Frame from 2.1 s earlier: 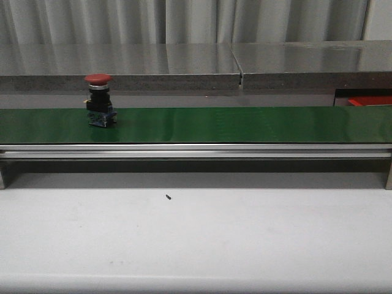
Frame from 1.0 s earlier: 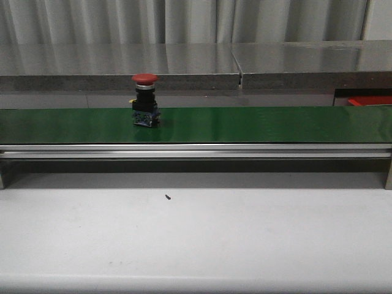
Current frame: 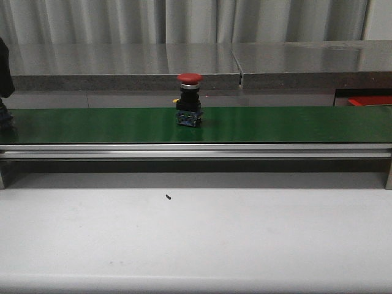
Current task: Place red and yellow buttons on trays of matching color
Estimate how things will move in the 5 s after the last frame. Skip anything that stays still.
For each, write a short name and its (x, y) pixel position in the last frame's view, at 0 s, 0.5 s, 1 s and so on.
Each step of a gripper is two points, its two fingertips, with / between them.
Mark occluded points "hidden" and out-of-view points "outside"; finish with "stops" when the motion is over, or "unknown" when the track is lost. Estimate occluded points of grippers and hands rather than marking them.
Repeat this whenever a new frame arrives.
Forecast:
red mushroom button: (189, 100) (212, 100) (235, 100) (258, 99) (281, 99) (302, 99) (325, 99) (352, 99) hidden hidden hidden
yellow mushroom button: (1, 108) (18, 105) (40, 105) (64, 105) (86, 105) (107, 104) (128, 104) (152, 104) (175, 104) (198, 104) (220, 104)
robot's right gripper: outside outside outside outside outside outside (335, 68)/(374, 70) (335, 93)/(356, 95) outside outside outside

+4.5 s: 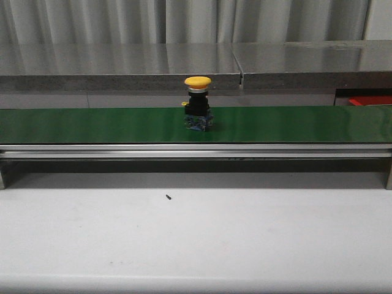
yellow mushroom button: (198, 104) (220, 104) (243, 104) (263, 103) (286, 103) (309, 102) (335, 102) (358, 102) (374, 102) hidden hidden
robot's right gripper: outside outside outside outside outside outside (378, 62)/outside (358, 89)/outside (358, 96)/(377, 96) outside outside

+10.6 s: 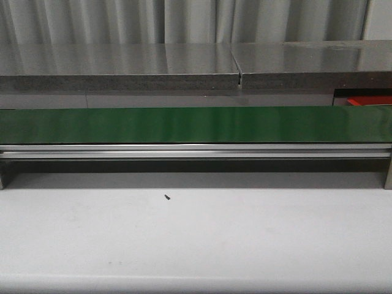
red mushroom button: hidden hidden hidden hidden hidden hidden (1, 108) (11, 104) (29, 104) (51, 103) (72, 103)

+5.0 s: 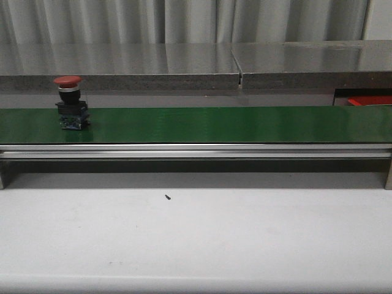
red mushroom button: (72, 103) (96, 103) (119, 102) (141, 102) (163, 102) (185, 102) (207, 102) (229, 102) (253, 102) (277, 101) (301, 101)
yellow mushroom button: hidden hidden hidden hidden (1, 99) (1, 102) (2, 102) (13, 101) (36, 101) (58, 101) (81, 101)
robot's left gripper: outside outside outside outside outside outside outside outside (4, 3)/outside outside outside

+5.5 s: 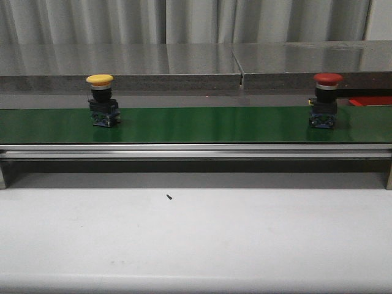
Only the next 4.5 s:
red mushroom button: (325, 101) (349, 101) (369, 90) (378, 73) hidden hidden hidden hidden hidden hidden
yellow mushroom button: (103, 101) (125, 100) (147, 100) (171, 100) (194, 100) (215, 100) (237, 100) (258, 100) (279, 99) (302, 99)
robot's right gripper: outside (362, 66)/outside (346, 96)/(365, 98) (385, 54)/outside outside (391, 89)/outside (388, 98)/outside (391, 57)/outside outside (382, 57)/outside

